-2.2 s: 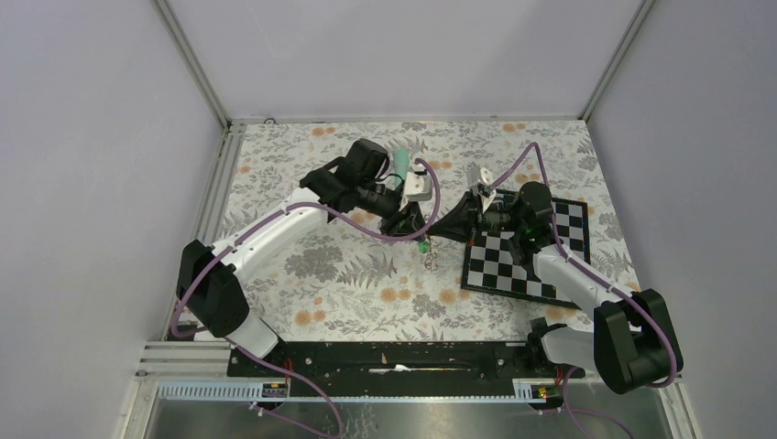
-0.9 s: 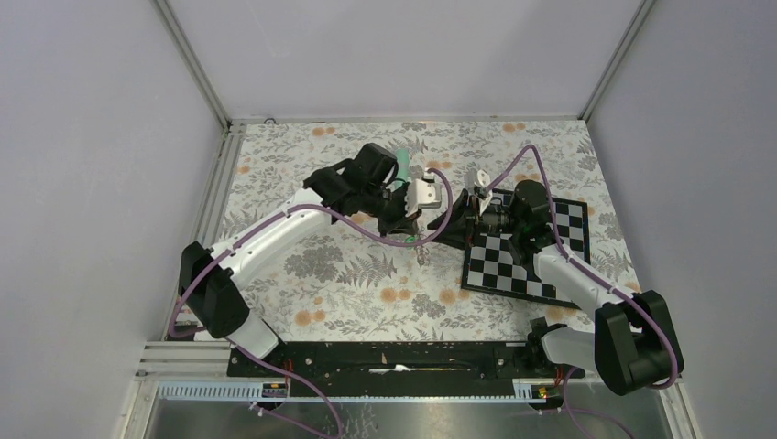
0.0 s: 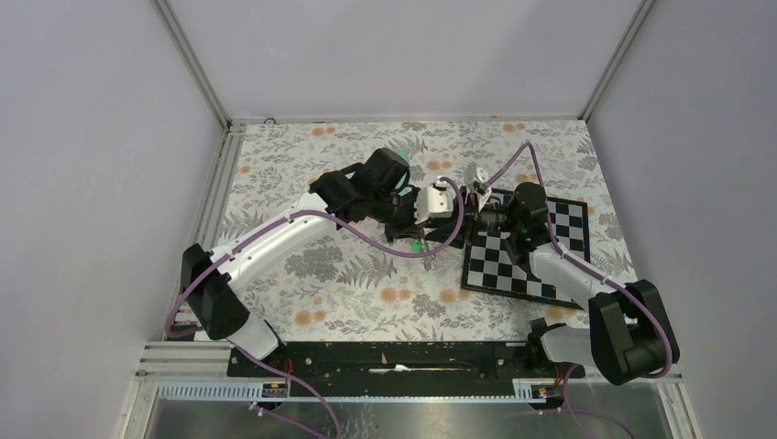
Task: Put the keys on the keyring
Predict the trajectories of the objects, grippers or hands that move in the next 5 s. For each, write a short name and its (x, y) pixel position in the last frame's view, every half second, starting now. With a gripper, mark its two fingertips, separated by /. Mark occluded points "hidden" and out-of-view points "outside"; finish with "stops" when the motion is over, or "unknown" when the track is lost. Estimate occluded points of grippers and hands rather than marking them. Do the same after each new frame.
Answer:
robot's left gripper: (422, 236)/(422, 237) (422, 237)/(422, 238) (417, 237)/(417, 238) (415, 233)/(415, 233) (407, 228)/(408, 228) (407, 233)/(407, 233) (418, 234)/(418, 234) stops

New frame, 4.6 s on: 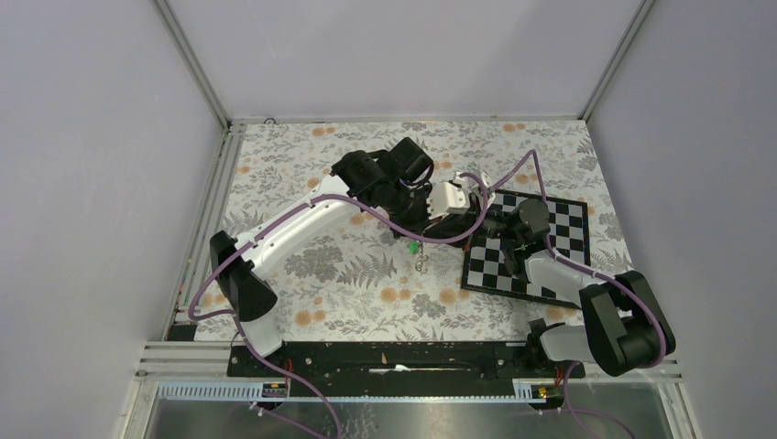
key with green tag: (413, 246) (414, 247) (418, 240) (422, 237) (426, 237) (430, 240) (428, 241) (425, 243) (423, 243) (423, 243) (417, 239)
robot's left gripper: (419, 237)/(419, 238) (421, 236)/(421, 241) (405, 215)/(406, 235) (416, 224)/(414, 242) (423, 238)/(423, 239) (428, 242)/(428, 243) (426, 234)/(425, 245) (425, 224)/(423, 240) (428, 226)/(427, 232) (428, 228)/(428, 231) (423, 231)/(423, 231)

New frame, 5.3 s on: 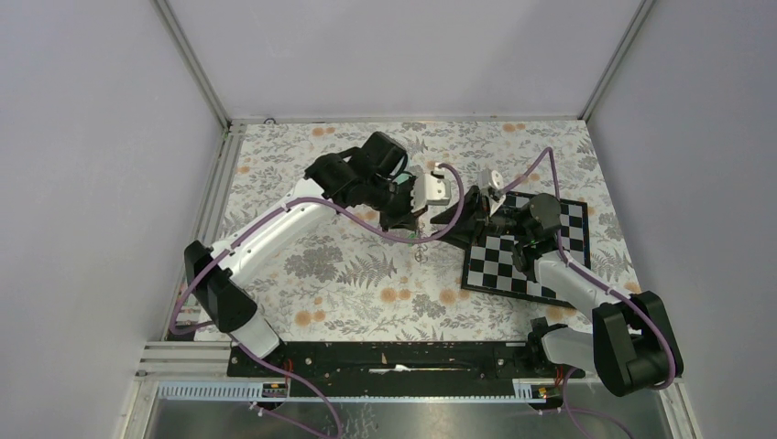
grey metal keyring plate: (418, 235) (423, 239) (426, 241) (428, 241) (429, 241) (429, 241) (429, 240) (430, 234) (433, 235) (436, 231) (439, 231)
key with green tag: (410, 235) (415, 242) (417, 244) (419, 244) (419, 244) (418, 244) (420, 243) (422, 238) (425, 238) (433, 240) (436, 238)
robot's left gripper: (417, 228)/(417, 228) (422, 231)/(422, 232) (424, 232)/(424, 233) (425, 232)/(425, 232) (425, 233)/(425, 233) (424, 232)/(424, 233) (417, 221)/(418, 237) (417, 225)/(417, 241) (423, 234)/(422, 242) (430, 239)/(430, 239) (433, 238)/(433, 238)
robot's right gripper: (431, 234)/(430, 220) (430, 232)/(430, 217) (429, 229)/(429, 220) (427, 230)/(427, 223) (427, 228)/(427, 224) (426, 227)/(426, 227) (428, 221)/(428, 221) (430, 218)/(430, 218) stops

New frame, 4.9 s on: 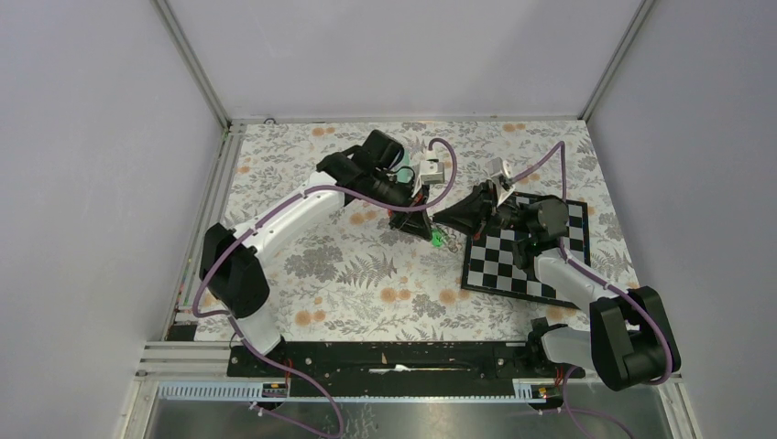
grey metal keyring plate: (439, 230) (439, 231) (435, 234) (437, 234) (435, 234) (431, 234) (426, 239) (425, 241) (429, 241) stops
key with green tag: (436, 238) (434, 240) (426, 239) (426, 236) (424, 239) stops
robot's left gripper: (433, 238)/(433, 238) (434, 240)/(434, 240) (431, 230)/(431, 237) (431, 224)/(431, 233) (433, 225)/(433, 226) (430, 224)/(430, 224) (424, 226)/(424, 227) (425, 231)/(426, 231) (427, 233)/(427, 234) (426, 233)/(427, 234) (416, 218)/(418, 232)
robot's right gripper: (432, 216)/(432, 216) (433, 217)/(433, 217) (433, 217)/(433, 217) (433, 218)/(433, 218) (433, 218)/(433, 218) (433, 220)/(433, 217) (432, 231)/(432, 219) (429, 233)/(429, 223) (428, 229)/(428, 228) stops

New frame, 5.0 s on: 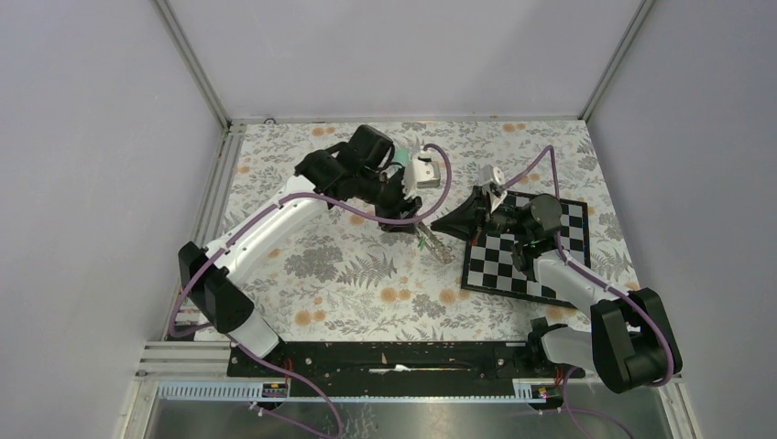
grey metal keyring plate: (432, 240) (433, 239) (433, 235) (437, 232) (436, 232) (427, 234) (407, 243) (388, 252) (372, 261) (362, 270) (358, 274)
key with green tag: (421, 240) (423, 239) (428, 237) (436, 238) (434, 238) (423, 244) (396, 254) (369, 264) (348, 273) (340, 283) (338, 285)
robot's left gripper: (414, 217)/(417, 232) (419, 229)/(422, 246) (425, 236)/(426, 239) (431, 237)/(431, 237) (429, 236)/(429, 237) (420, 240)/(420, 240) (409, 247)/(410, 247) (393, 215)/(393, 216) (333, 277)/(333, 278) (324, 278)/(325, 282) (339, 252)/(345, 267)
robot's right gripper: (431, 224)/(431, 224) (432, 222)/(432, 222) (433, 221)/(433, 221) (433, 220)/(433, 220) (433, 221)/(433, 221) (433, 225)/(433, 225) (434, 241)/(434, 228) (438, 234)/(442, 218) stops

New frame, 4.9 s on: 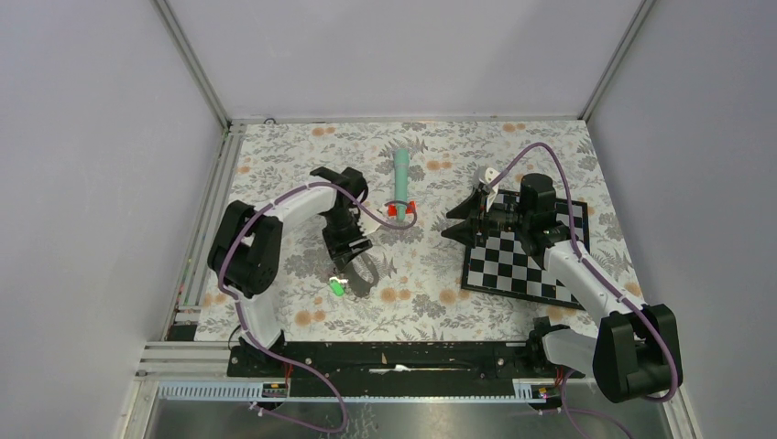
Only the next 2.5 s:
grey metal keyring plate: (358, 274) (361, 274) (369, 268) (375, 263) stops
key with green tag: (338, 285) (338, 285) (346, 280) (352, 278) stops
robot's left gripper: (335, 255)/(341, 270) (360, 255)/(364, 271) (377, 248)/(382, 267) (368, 197)/(386, 225) (287, 158)/(322, 169) (265, 159)/(303, 167)
robot's right gripper: (441, 232)/(446, 215) (448, 225)/(454, 208) (453, 226)/(459, 209) (457, 215)/(474, 192) (471, 190)/(499, 175) (486, 180)/(519, 167)

